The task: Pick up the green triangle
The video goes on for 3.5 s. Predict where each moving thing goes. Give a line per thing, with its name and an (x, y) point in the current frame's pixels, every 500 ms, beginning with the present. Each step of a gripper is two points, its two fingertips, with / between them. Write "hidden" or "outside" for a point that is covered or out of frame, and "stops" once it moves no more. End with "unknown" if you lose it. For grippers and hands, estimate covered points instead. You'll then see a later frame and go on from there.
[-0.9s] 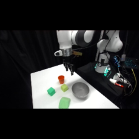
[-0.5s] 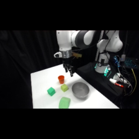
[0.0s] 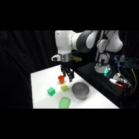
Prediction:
light green triangular sponge: (65, 103) (65, 103) (65, 103) (65, 103) (64, 103) (64, 102) (63, 96) (62, 91)
black robot gripper: (65, 77)/(70, 82) (64, 85)/(70, 91) (63, 92)/(69, 98) (62, 99)/(67, 105) (63, 102)/(66, 106) (64, 102)/(65, 104) (62, 96)/(63, 98) (61, 91)/(62, 93)

